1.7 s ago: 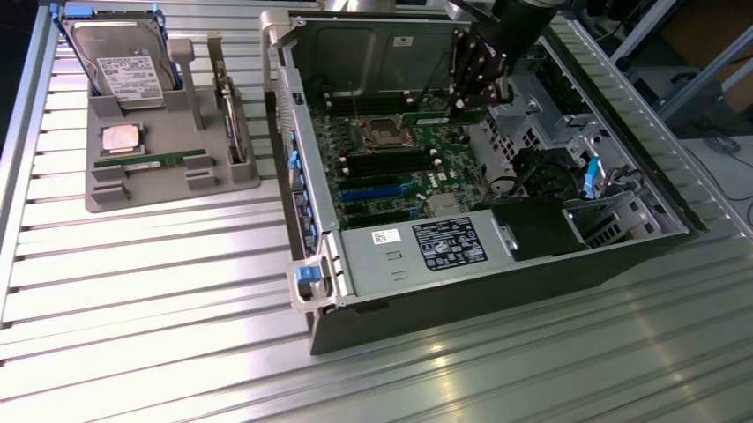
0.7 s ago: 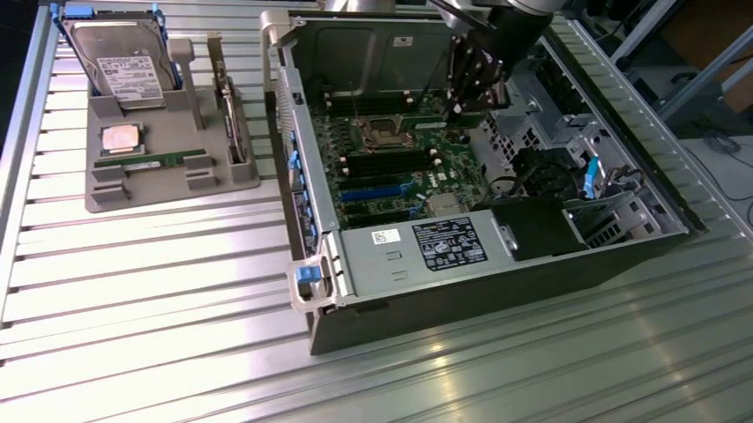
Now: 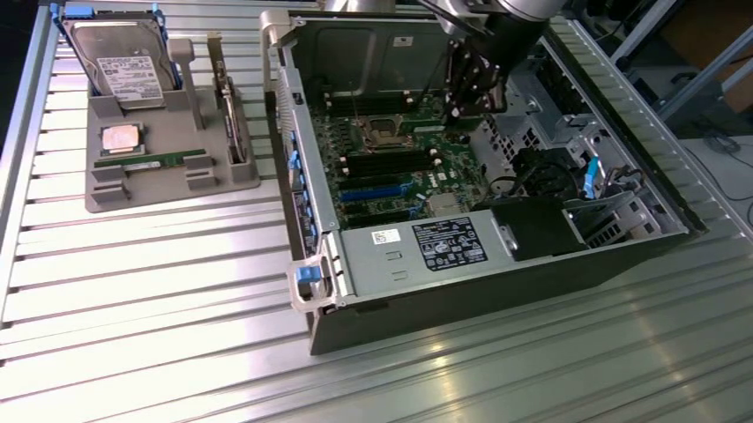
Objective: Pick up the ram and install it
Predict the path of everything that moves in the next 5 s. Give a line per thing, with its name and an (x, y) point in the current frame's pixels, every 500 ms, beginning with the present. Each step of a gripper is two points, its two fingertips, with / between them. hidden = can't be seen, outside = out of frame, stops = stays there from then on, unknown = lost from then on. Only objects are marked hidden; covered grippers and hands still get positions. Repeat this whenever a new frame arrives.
green RAM stick: (440, 125) (436, 127) (431, 130) (427, 132) (423, 133) (419, 135) (416, 137) (413, 138) (410, 140) (407, 142) (401, 145)
black robot gripper: (446, 125)/(445, 119) (441, 127)/(440, 122) (438, 130)/(436, 124) (434, 130)/(433, 125) (430, 132)/(429, 126) (426, 134)/(425, 128) (423, 135)/(421, 130) (419, 137)/(418, 131) (416, 139)/(415, 133) (413, 141)/(412, 135) (408, 144)/(407, 138)

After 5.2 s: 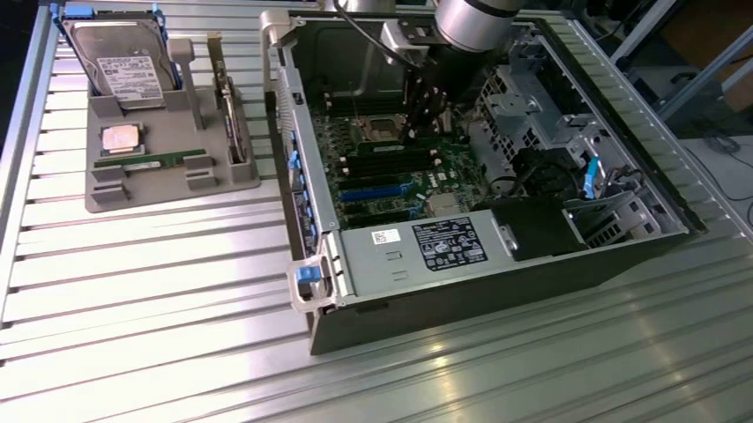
green RAM stick: (399, 146) (397, 149) (397, 153) (397, 157) stops
black robot gripper: (406, 145)/(405, 139) (404, 148)/(403, 142) (403, 152)/(402, 146) (402, 156)/(401, 150) stops

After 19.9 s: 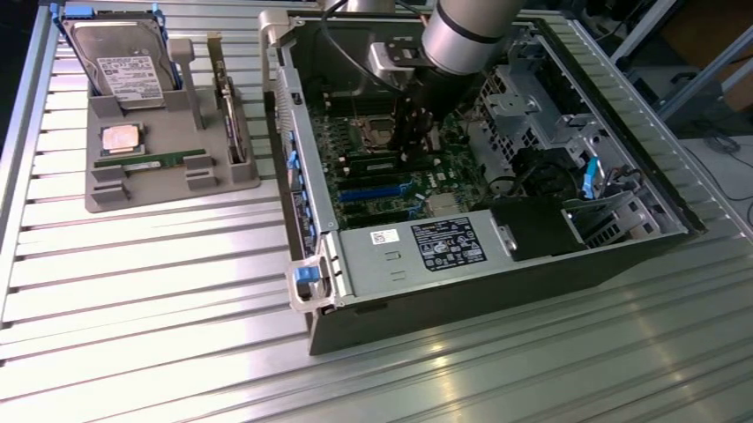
black robot gripper: (400, 165)/(394, 146) (403, 154)/(398, 137) (414, 149)/(408, 132) (428, 146)/(422, 129) (439, 143)/(432, 127) (449, 139)/(442, 124) (464, 139)/(456, 122) (469, 137)/(462, 121) (477, 136)/(470, 120) stops

